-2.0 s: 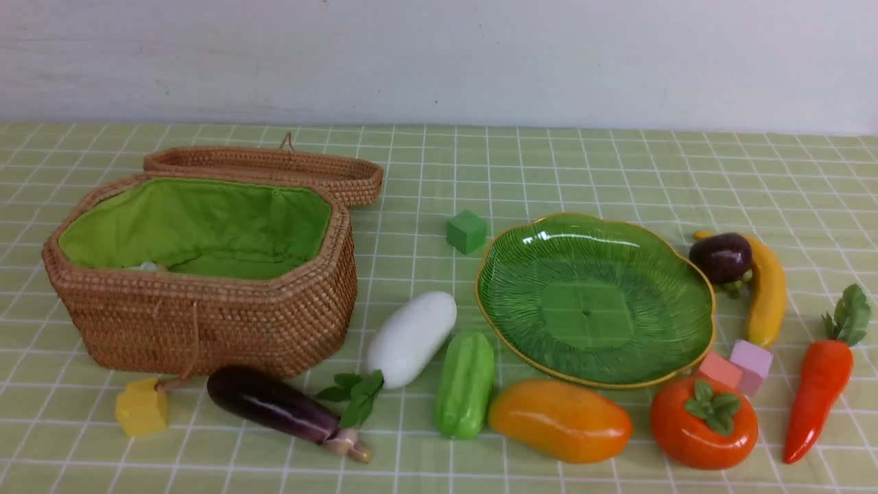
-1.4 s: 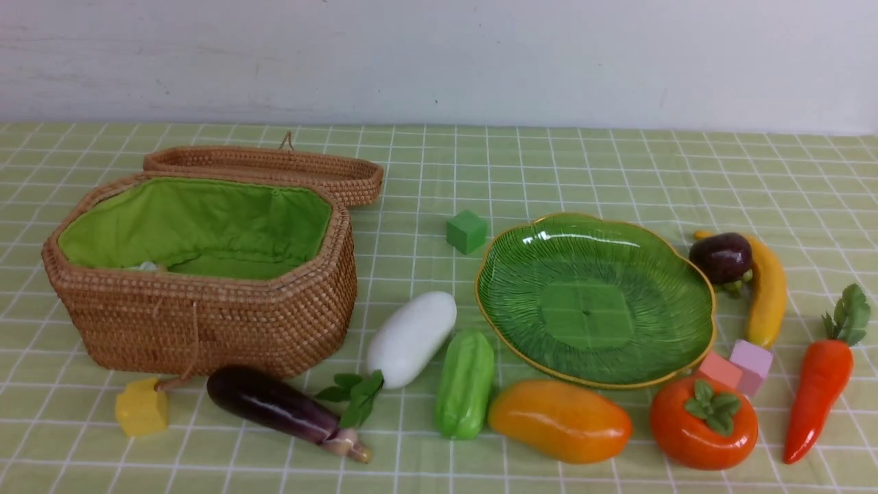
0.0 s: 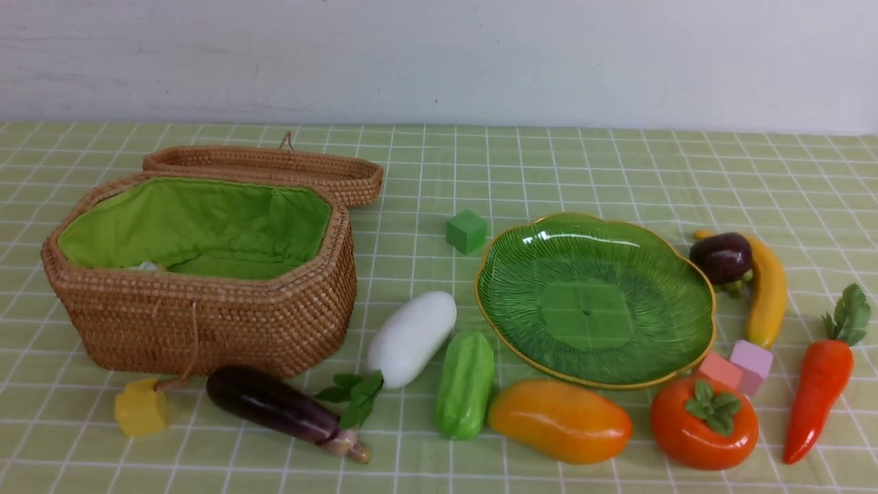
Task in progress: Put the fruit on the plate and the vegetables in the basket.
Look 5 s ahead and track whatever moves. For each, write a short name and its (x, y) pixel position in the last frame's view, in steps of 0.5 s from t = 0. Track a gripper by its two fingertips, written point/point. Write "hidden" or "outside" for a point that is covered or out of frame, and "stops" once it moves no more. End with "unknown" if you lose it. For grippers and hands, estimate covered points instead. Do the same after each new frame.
purple eggplant: (284, 409) (284, 409) (284, 409) (284, 409) (284, 409) (269, 424) (232, 425) (219, 321) (182, 244) (213, 269) (213, 269)
robot's left gripper: outside (146, 388)/(146, 388) (234, 485)/(234, 485) (276, 422)/(284, 478) (301, 394)/(290, 456) (298, 415)/(288, 467) (263, 427)/(259, 471) (197, 217)/(217, 262) (185, 136)/(206, 174) (141, 122)/(199, 179) (378, 352)/(380, 352)

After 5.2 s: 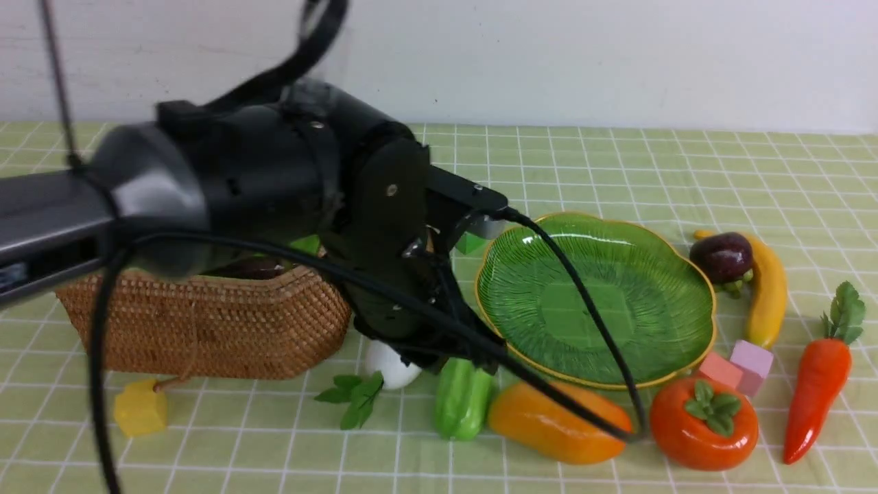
white radish with leaves: (403, 347) (403, 347) (397, 342) (408, 309) (297, 196) (178, 153) (204, 214) (239, 245) stops
green cucumber: (465, 384) (465, 384) (465, 384) (465, 384) (465, 384) (465, 384) (465, 384) (465, 384) (463, 382) (460, 379) (452, 366)
robot's left gripper: (416, 350)/(438, 363) (405, 301)/(446, 343) (388, 317)/(424, 360) (390, 312)/(429, 351) (349, 159)/(405, 205) (153, 113)/(188, 168) (156, 124)/(201, 186) (290, 224)/(291, 225) (452, 379)/(490, 400) (440, 365)/(493, 393) (428, 375)/(472, 397)

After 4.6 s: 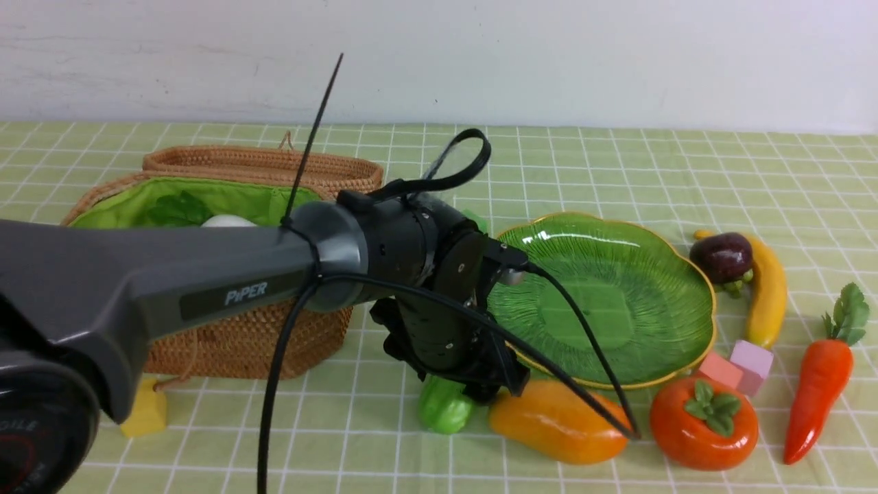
green cucumber: (460, 379) (450, 362) (394, 196) (215, 113) (183, 182) (150, 251) (137, 279) stops
robot's left gripper: (435, 369)/(486, 397) (426, 369)/(470, 392) (372, 199)/(425, 228) (196, 119)/(251, 138) (151, 147)/(219, 166) (169, 133)/(188, 134) (171, 265)/(171, 265) (224, 469)/(224, 469) (235, 438)/(235, 438) stops
robot's right gripper: outside outside outside outside outside outside outside (760, 269)/(761, 267) (616, 388)/(621, 378) (562, 435)/(588, 369) (543, 457)/(564, 398)

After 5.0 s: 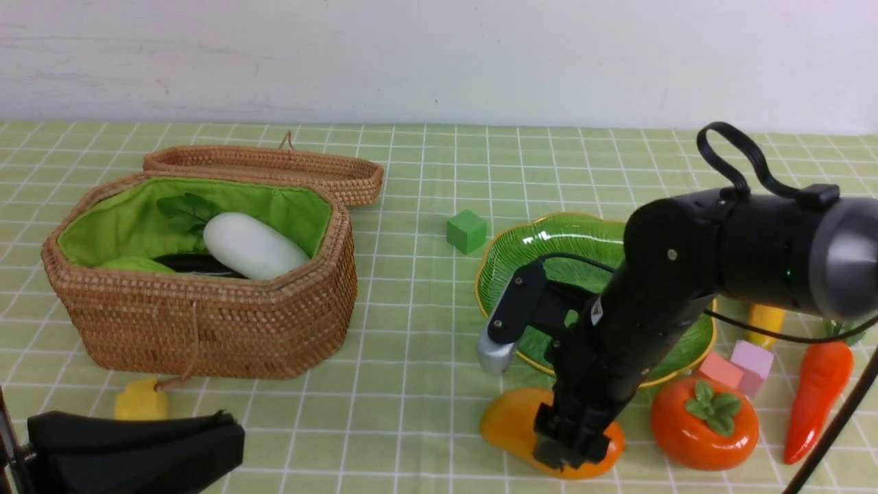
orange mango: (551, 432) (549, 441) (549, 445) (571, 334) (572, 276) (560, 285) (560, 272) stops
red-orange persimmon: (704, 423) (704, 423) (704, 423) (704, 423) (704, 423) (704, 423) (704, 423) (694, 421) (686, 421) (711, 432) (672, 321)
robot's left gripper: (236, 442)/(236, 442) (239, 454)/(239, 454) (239, 454)/(239, 454) (183, 336)/(183, 336) (157, 299)/(157, 299) (194, 350)/(194, 350) (206, 370)/(206, 370) (207, 369)/(207, 369) (206, 368)/(208, 369) (207, 369)/(209, 371) (210, 356)/(212, 358)
robot's right gripper: (543, 457)/(564, 398) (525, 470)/(553, 413) outside/(552, 443) (531, 323)/(577, 295) (530, 291)/(580, 274) (614, 270)/(650, 259) (768, 411)/(807, 416) (673, 421)/(742, 455) (673, 425)/(727, 446) (701, 433)/(756, 445) (663, 298)/(711, 311)

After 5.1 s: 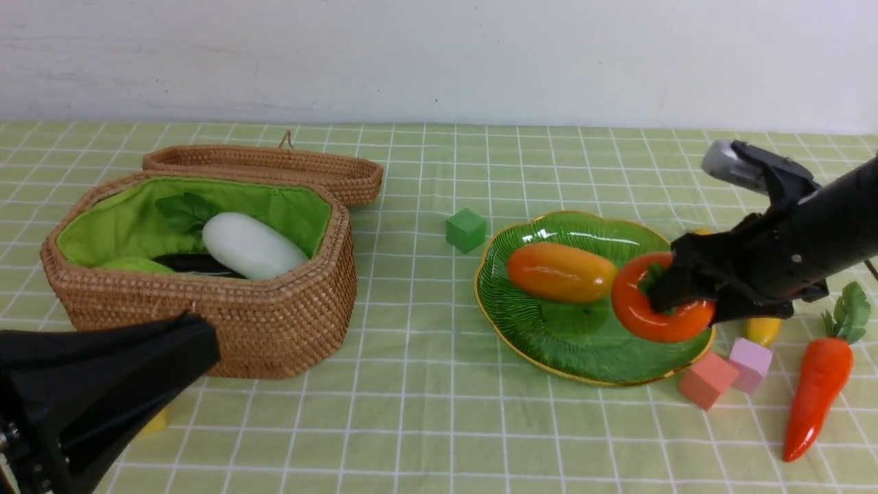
red-orange persimmon: (663, 296) (663, 303) (637, 316) stops
carrot with leaves: (823, 376) (823, 376) (823, 376) (823, 376) (823, 376) (823, 376) (823, 376) (826, 378) (833, 357) (763, 247) (383, 107)
robot's left gripper: (211, 336)/(213, 338) (191, 266)/(194, 269) (193, 276)/(197, 281) (228, 344)/(232, 350) (239, 456)/(239, 456) (238, 455)/(238, 455) (236, 421)/(236, 421) (235, 419)/(235, 419) (235, 418)/(235, 418) (202, 352)/(202, 352) (39, 250)/(39, 250)
robot's right gripper: (653, 299)/(700, 312) (651, 297)/(711, 305) (751, 268)/(778, 269) (807, 291)/(819, 291) (812, 293)/(827, 293) (809, 290)/(827, 290) (816, 341)/outside (791, 398)/(849, 418) (804, 408)/(844, 418) (722, 261)/(762, 263) (370, 141)/(404, 123)

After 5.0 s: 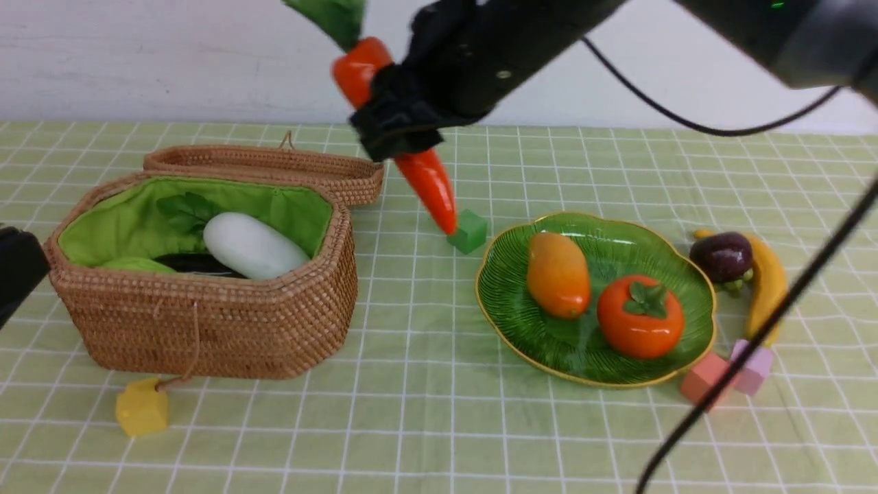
carrot with leaves: (383, 107) (214, 134) (218, 207) (201, 245) (189, 251) stops
yellow banana: (761, 281) hidden (761, 281) (761, 281) (761, 281) (761, 281) (761, 281) (772, 270) (786, 257) (723, 211) (669, 214)
robot's left gripper: (39, 250)/(39, 250) outside outside outside (86, 317)/(86, 317) (179, 447)/(179, 447) (180, 449)/(180, 449) (181, 450)/(181, 450) (178, 452)/(178, 453) (180, 456)/(180, 457) outside
robot's right gripper: (370, 141)/(404, 123) (210, 171)/(240, 149) (185, 163)/(218, 136) (185, 206)/(227, 165) (369, 130)/(371, 129) (788, 241)/(793, 241) (753, 288)/(814, 307) (751, 314)/(789, 325) (778, 308)/(812, 313) (793, 216)/(830, 214) (684, 255)/(709, 245)

